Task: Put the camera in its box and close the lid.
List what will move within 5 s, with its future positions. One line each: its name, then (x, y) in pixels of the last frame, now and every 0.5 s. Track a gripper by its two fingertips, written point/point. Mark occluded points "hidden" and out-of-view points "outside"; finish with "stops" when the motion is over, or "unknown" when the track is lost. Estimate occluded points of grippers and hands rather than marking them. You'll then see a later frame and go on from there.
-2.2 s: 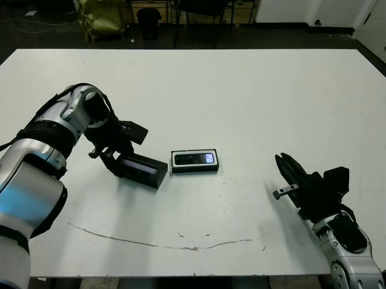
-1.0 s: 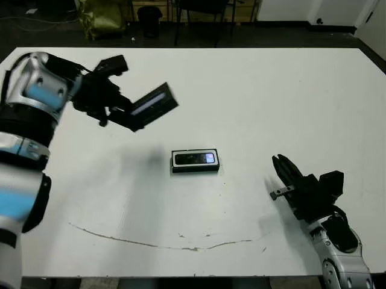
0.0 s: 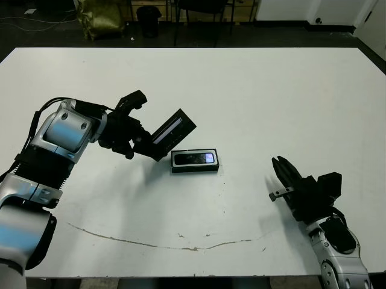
black box lid: (170, 135) (177, 140) (184, 143) (185, 145) (185, 147) (187, 150) (188, 151) (192, 152) (195, 153) (196, 155) (199, 157)
left gripper: (166, 156)/(155, 140) (172, 161)/(163, 145) (177, 165)/(169, 149) (177, 167)/(169, 151) (176, 168)/(169, 152) (176, 170)/(172, 154) (177, 170)/(173, 154) (180, 170)/(177, 155) (182, 170)/(180, 155) (183, 170)/(181, 155) (184, 172)/(184, 155)

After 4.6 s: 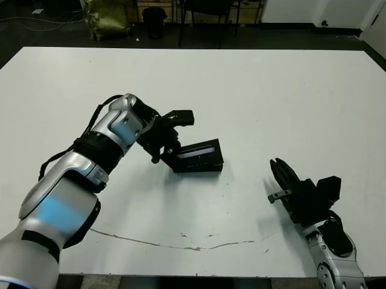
left gripper: (183, 170)/(182, 155) (184, 172)/(185, 155) (191, 178)/(193, 151) (198, 184)/(201, 147) (214, 174)/(217, 132) (235, 135)/(229, 94) (232, 102)/(215, 69) (203, 121)/(191, 113) (205, 128)/(201, 127) (204, 132)/(199, 131) (202, 136)/(198, 135)
right gripper: (270, 160)/(276, 158) (271, 162)/(277, 160) (271, 163)/(277, 161) (271, 163)/(277, 162) (272, 165)/(278, 163) (272, 166)/(278, 165) (270, 165)/(276, 164) (269, 168)/(275, 166) stops

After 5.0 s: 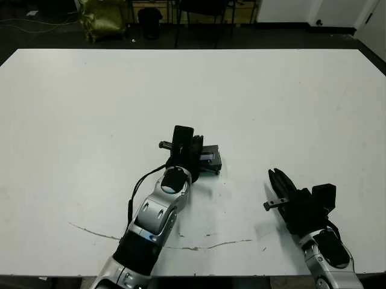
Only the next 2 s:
left gripper: (202, 136)/(198, 135) (204, 134)/(199, 134) (191, 123)/(187, 122) (126, 89)/(122, 88) (95, 114)/(90, 114)
right gripper: (269, 170)/(275, 168) (269, 169)/(275, 168) (271, 165)/(277, 164) (283, 145)/(290, 144) (286, 126)/(294, 125)

